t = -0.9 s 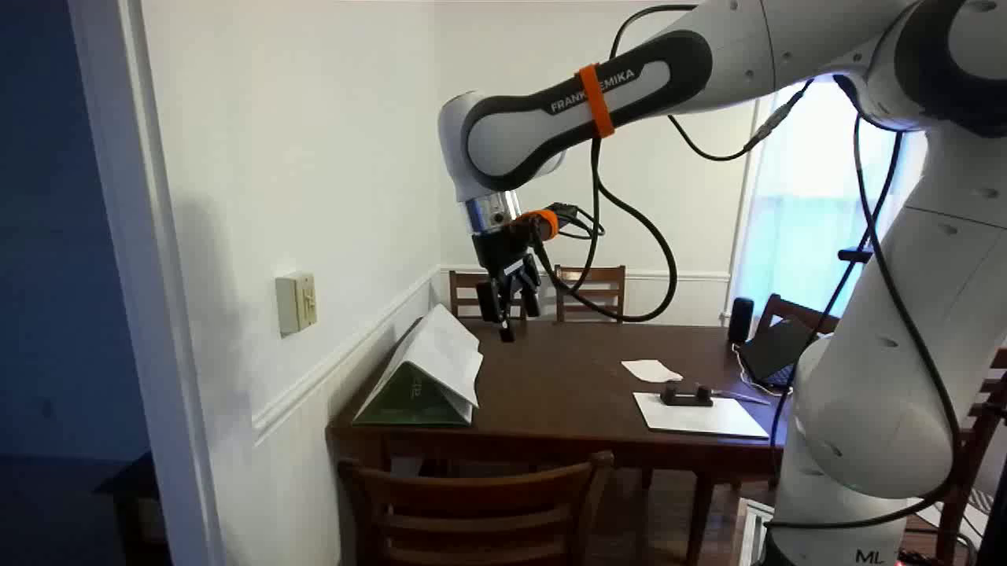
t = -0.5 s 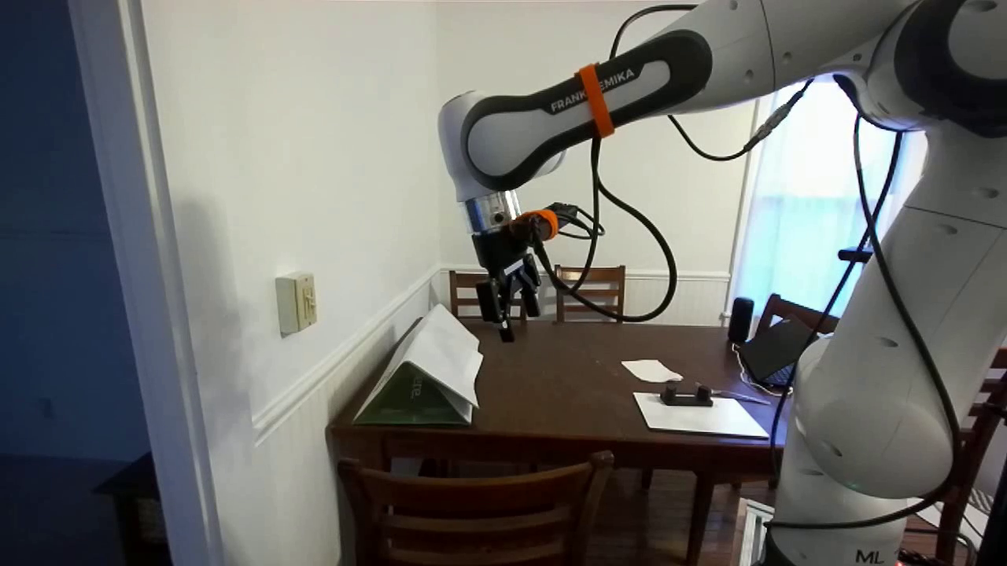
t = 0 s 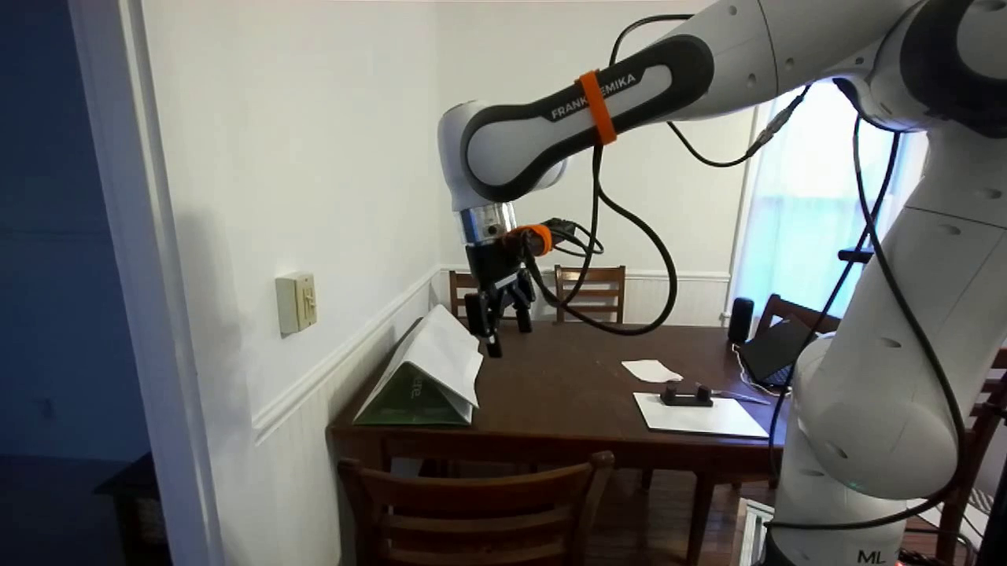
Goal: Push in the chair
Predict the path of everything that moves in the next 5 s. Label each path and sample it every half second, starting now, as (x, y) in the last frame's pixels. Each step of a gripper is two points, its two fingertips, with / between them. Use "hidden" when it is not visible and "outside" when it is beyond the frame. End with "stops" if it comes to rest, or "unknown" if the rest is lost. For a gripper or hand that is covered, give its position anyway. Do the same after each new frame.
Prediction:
gripper: (526, 331)/(497, 354) (558, 412)/(508, 438) (570, 510)/(503, 532) (561, 522)/(490, 542) (513, 529)/(451, 530) (479, 531)/(454, 530) (465, 511)/(462, 511) (464, 508)/(461, 508) (455, 509)/(451, 509) (453, 493)/(449, 492) (461, 465)/(458, 465)

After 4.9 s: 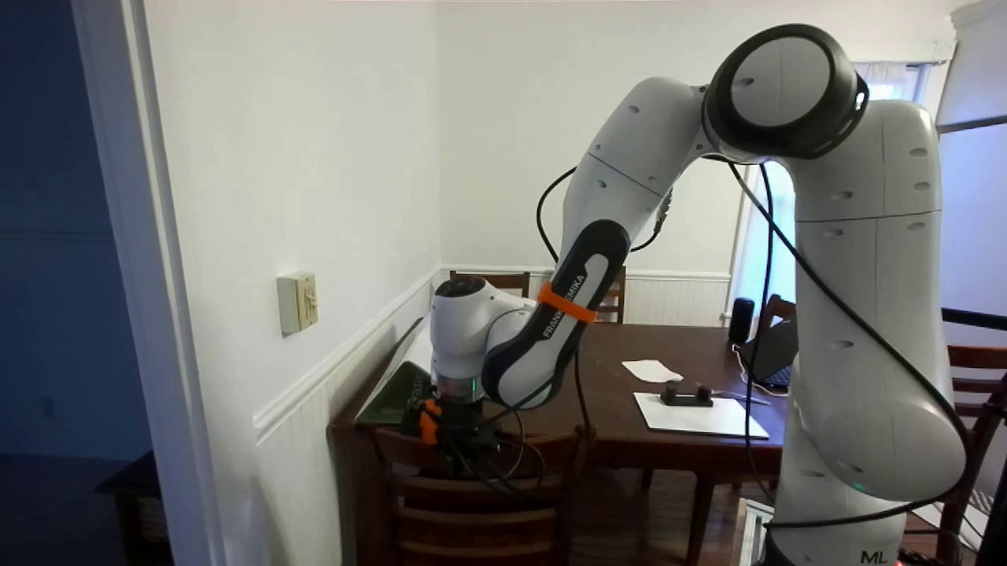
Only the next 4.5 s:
wooden ladder-back chair: (480, 500) (487, 491) (490, 487) (492, 482) (483, 479) (475, 476) stops
gripper: (459, 468)/(456, 468) (479, 445)/(476, 445) (489, 427)/(486, 426) (483, 421)/(481, 420) (470, 410)/(468, 409) (460, 404)/(458, 403) (451, 401)/(449, 400) (454, 403)/(451, 402) (459, 408)/(453, 407) (485, 373)/(455, 374)

